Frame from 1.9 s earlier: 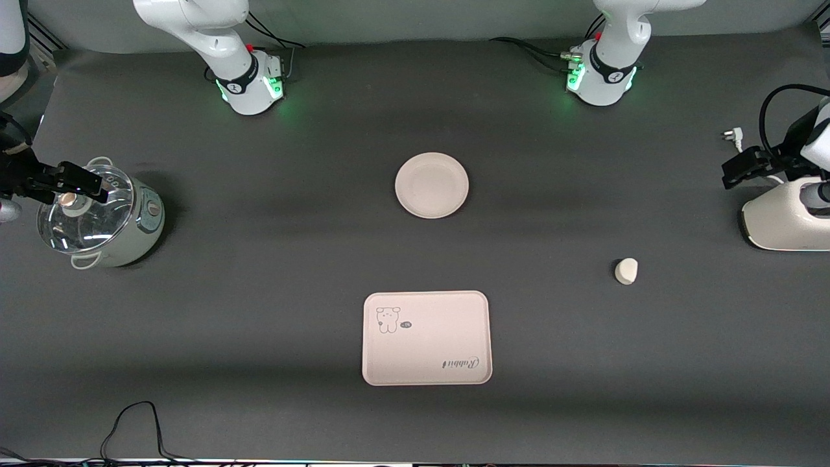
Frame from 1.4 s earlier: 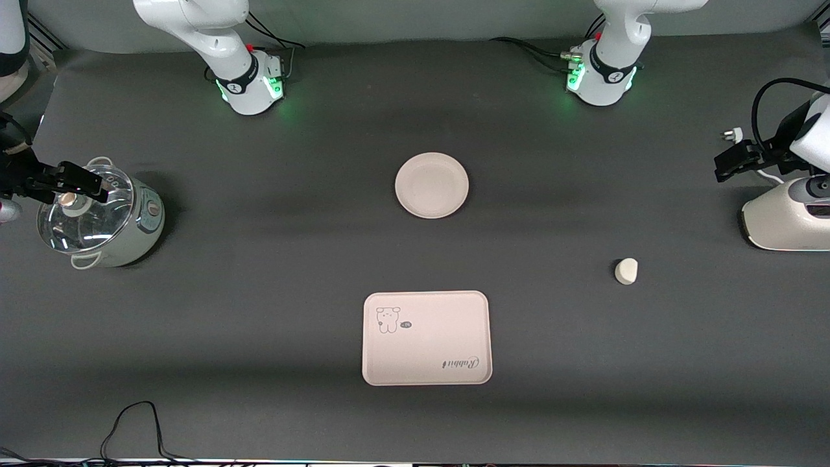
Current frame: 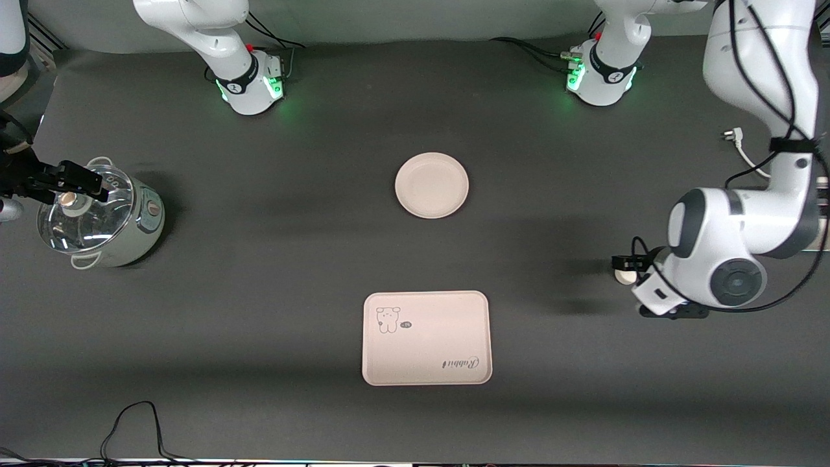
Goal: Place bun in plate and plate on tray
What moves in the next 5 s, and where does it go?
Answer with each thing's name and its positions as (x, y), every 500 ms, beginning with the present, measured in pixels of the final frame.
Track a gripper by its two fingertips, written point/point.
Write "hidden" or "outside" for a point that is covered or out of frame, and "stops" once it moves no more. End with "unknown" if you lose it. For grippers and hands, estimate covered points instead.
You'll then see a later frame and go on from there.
small white bun: (626, 271) hidden (626, 271) (627, 271) (631, 270) (629, 238) (627, 207) hidden hidden hidden hidden
robot's left gripper: (622, 259)/(662, 259) (602, 260)/(639, 261) (609, 266)/(644, 266) (615, 266)/(633, 266) (628, 263)/(643, 263) (699, 198)/(719, 197) (680, 174)/(700, 174) (524, 184)/(542, 181) (453, 181)/(468, 177) (431, 189)/(443, 185) (426, 197)/(448, 187)

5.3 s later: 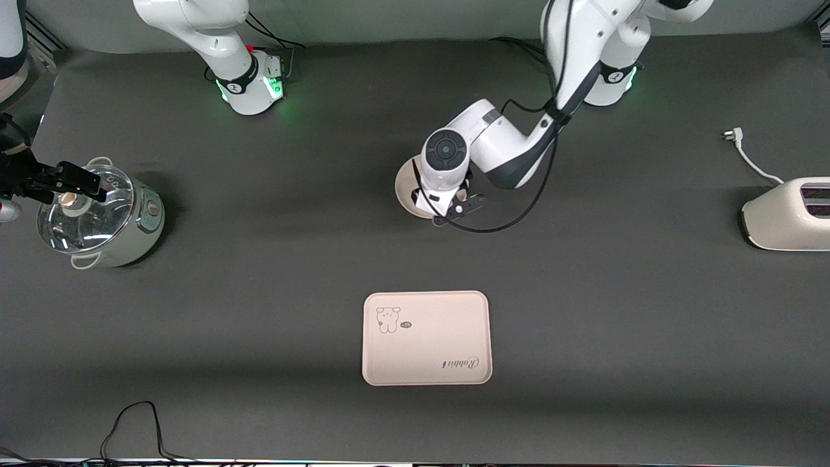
robot's left gripper: (425, 198)/(456, 183) (513, 216)/(551, 198) (652, 219)/(697, 204) (712, 208)/(763, 197) (717, 202)/(769, 192) (713, 201)/(766, 192) (707, 202)/(761, 195) (710, 203)/(764, 196) (705, 201)/(759, 195) stops
robot's right gripper: (55, 199)/(103, 198) (65, 199)/(114, 196) (132, 189)/(180, 179) (254, 155)/(302, 149) (337, 121)/(383, 116) (344, 134)/(387, 130) (358, 162)/(394, 158) (372, 189)/(405, 186) (378, 193)/(409, 190) (381, 192)/(410, 190) (393, 194)/(401, 194)

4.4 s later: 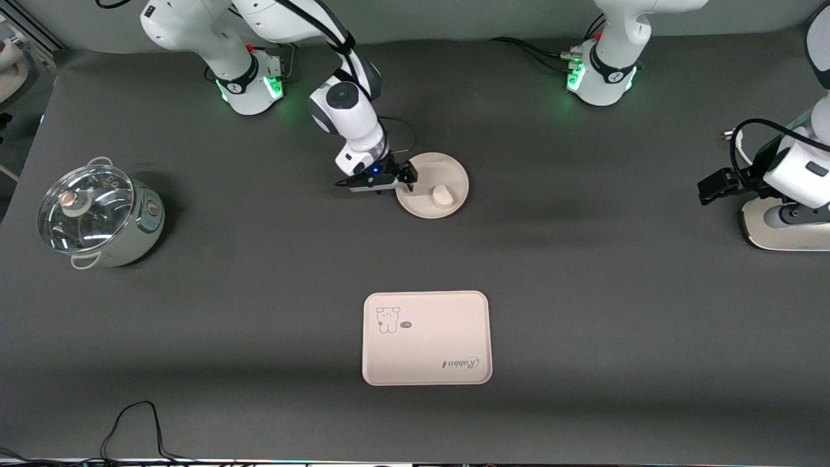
small white bun: (442, 196) (441, 200) (440, 205) (438, 210) (435, 215) (436, 294) (441, 357) stops
round cream plate: (432, 185) (433, 190) (433, 194) (429, 197) (426, 200) (428, 275) (434, 337) stops
robot's right gripper: (380, 192)/(410, 189) (390, 194)/(404, 193) (398, 193)/(399, 193) (388, 196)/(390, 196) (384, 195)/(386, 195) (385, 267)/(386, 267) (391, 325)/(393, 326) (395, 333)/(397, 333) (393, 331)/(399, 332) (378, 320)/(407, 330) (319, 291)/(358, 300)

